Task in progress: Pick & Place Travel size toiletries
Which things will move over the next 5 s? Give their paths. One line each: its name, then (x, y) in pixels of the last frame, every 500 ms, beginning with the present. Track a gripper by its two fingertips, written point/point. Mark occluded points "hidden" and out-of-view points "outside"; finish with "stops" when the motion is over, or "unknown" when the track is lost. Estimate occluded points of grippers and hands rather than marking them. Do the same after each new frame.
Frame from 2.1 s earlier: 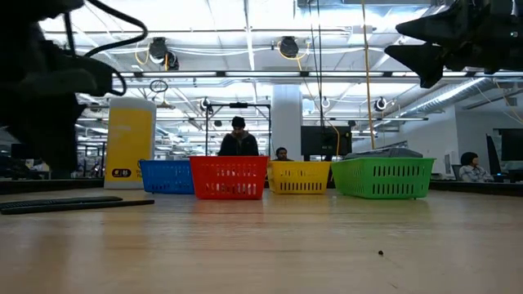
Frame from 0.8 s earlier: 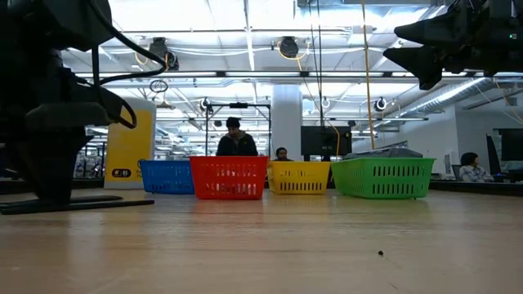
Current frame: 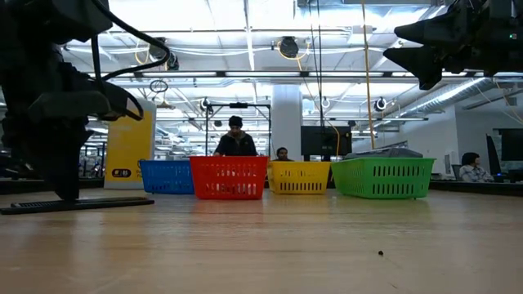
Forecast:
black comb: (78, 207) (88, 215) (88, 215) (88, 215) (177, 217) (200, 218) stops
black comb: (79, 202) (88, 208) (88, 208) (88, 208) (207, 210) (239, 210) (240, 210) (240, 210) (239, 210) stops
robot's left gripper: (61, 211)/(62, 212) (132, 177)/(132, 177) (130, 171)/(130, 171) (50, 197)/(50, 197) (91, 243)/(91, 243) (135, 228)/(135, 228) (166, 219)/(166, 219) (182, 213)/(182, 213) (194, 210)/(194, 210) stops
robot's right gripper: (397, 57)/(388, 73) (397, 57)/(388, 73) (373, 40)/(364, 56) (246, 56)/(246, 64) (182, 149)/(187, 148) (215, 145)/(215, 144) (261, 184)/(252, 172) (258, 219)/(250, 196) (261, 228)/(253, 201) (259, 226)/(252, 201) (261, 230)/(252, 205)

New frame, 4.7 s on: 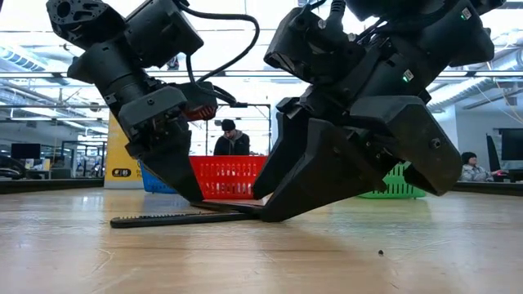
black comb: (237, 210) (235, 210) (235, 210) (235, 206) (233, 193) (229, 181) (223, 171) (220, 163) (234, 175) (247, 200) (249, 205)
robot's left gripper: (195, 209)/(195, 209) (192, 210)/(192, 210) (192, 210)/(192, 210) (189, 211)/(189, 211) (188, 212)/(188, 211) (188, 212)/(188, 211) (191, 210)/(191, 210) (192, 210)/(192, 210) (195, 206)/(195, 206) (196, 206)/(196, 205) (228, 187)/(228, 186)
robot's right gripper: (259, 226)/(252, 201) (260, 227)/(252, 205) (256, 220)/(252, 206) (254, 212)/(252, 207) (247, 193)/(247, 193) (246, 153)/(246, 152) (239, 141)/(239, 141) (235, 144)/(234, 142) (226, 171)/(227, 154) (230, 173)/(229, 170) (259, 209)/(250, 192)

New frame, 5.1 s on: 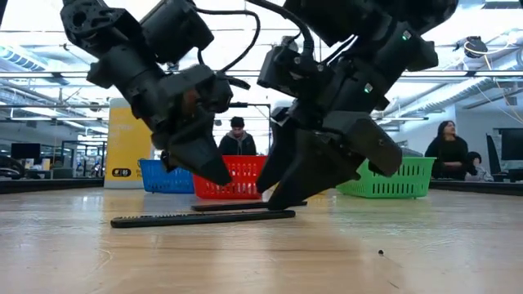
black comb: (203, 218) (203, 218) (203, 218) (204, 220) (208, 225) (208, 225) (208, 225) (207, 227) (222, 236) (262, 249) (303, 263)
black comb: (249, 205) (262, 206) (246, 203) (246, 207) (246, 213) (242, 211) (245, 212) (248, 213) (264, 212) (312, 209) (360, 207)
red plastic basket: (229, 177) (237, 177) (244, 177) stops
robot's left gripper: (232, 185)/(233, 185) (245, 237)/(246, 237) (227, 227)/(226, 227) (218, 183)/(218, 182) (212, 192)/(215, 179) (215, 216)/(225, 189) (227, 238)/(239, 210) (247, 214)/(252, 172) (248, 207)/(251, 160) (263, 181)/(262, 125) (297, 166)/(301, 122)
robot's right gripper: (261, 211)/(253, 191) (263, 215)/(259, 197) (265, 215)/(261, 198) (278, 227)/(277, 226) (272, 223)/(264, 215) (261, 212)/(247, 187) (257, 210)/(244, 186) (258, 212)/(245, 188) (258, 212)/(246, 188) (251, 206)/(244, 184) (292, 159)/(280, 141)

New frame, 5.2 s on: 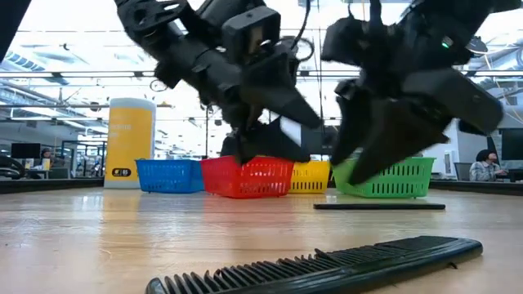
black comb: (379, 207) (379, 207) (378, 207) (378, 207) (378, 207) (378, 207) (378, 207) (349, 211) (337, 212) (333, 212) (333, 212)
robot's left gripper: (313, 158)/(321, 124) (334, 143)/(344, 116) (325, 176)/(334, 149) (286, 129)/(290, 103) (303, 109)/(312, 79) (342, 183)/(362, 165) (320, 220)/(339, 206) (324, 165)/(337, 135) (303, 184)/(318, 157) (299, 188)/(316, 162) (306, 209)/(326, 184)
robot's right gripper: (338, 183)/(323, 166) (381, 216)/(366, 199) (382, 243)/(366, 231) (337, 216)/(325, 209) (324, 183)/(308, 177) (426, 199)/(403, 187) (434, 202)/(410, 193) (401, 221)/(378, 215) (344, 183)/(320, 181) (341, 193)/(316, 182) (361, 202)/(327, 188)

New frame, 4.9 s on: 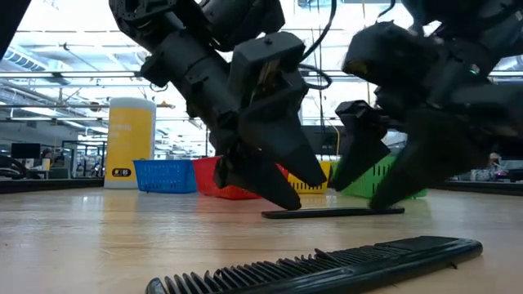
black comb: (333, 212) (333, 212) (333, 212) (333, 212) (333, 212) (327, 213) (312, 212) (305, 210) stops
robot's left gripper: (303, 205)/(322, 181) (306, 209)/(324, 185) (300, 214)/(314, 193) (299, 214)/(314, 194) (297, 216)/(310, 197) (300, 213)/(311, 182) (336, 170)/(344, 118) (298, 201)/(312, 162) (268, 198)/(281, 183) (264, 208)/(276, 186) (300, 178)/(310, 139)
robot's right gripper: (357, 209)/(327, 191) (314, 85)/(283, 114) (354, 51)/(329, 53) (374, 126)/(342, 105) (357, 236)/(339, 201) (358, 258)/(340, 223) (346, 254)/(332, 221) (346, 254)/(332, 221) (346, 257)/(331, 224) (345, 259)/(329, 227) (342, 258)/(327, 227)

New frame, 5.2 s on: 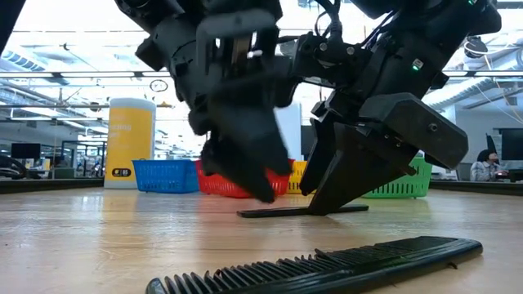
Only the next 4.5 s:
black comb: (302, 212) (304, 212) (305, 212) (292, 214) (270, 216) (279, 216) (300, 216) (328, 217) (335, 215) (316, 212)
robot's left gripper: (277, 200)/(289, 174) (280, 227)/(295, 203) (297, 215)/(311, 180) (311, 166)/(318, 113) (268, 203)/(280, 163) (206, 213)/(236, 200) (254, 226)/(288, 213) (313, 206)/(343, 175) (292, 221)/(319, 194) (293, 221)/(314, 195)
robot's right gripper: (342, 258)/(327, 227) (342, 258)/(327, 227) (343, 260)/(327, 229) (341, 257)/(326, 225) (340, 261)/(316, 227) (298, 241)/(272, 204) (302, 243)/(277, 206) (303, 243)/(279, 207) (321, 235)/(297, 204) (334, 226)/(313, 199)

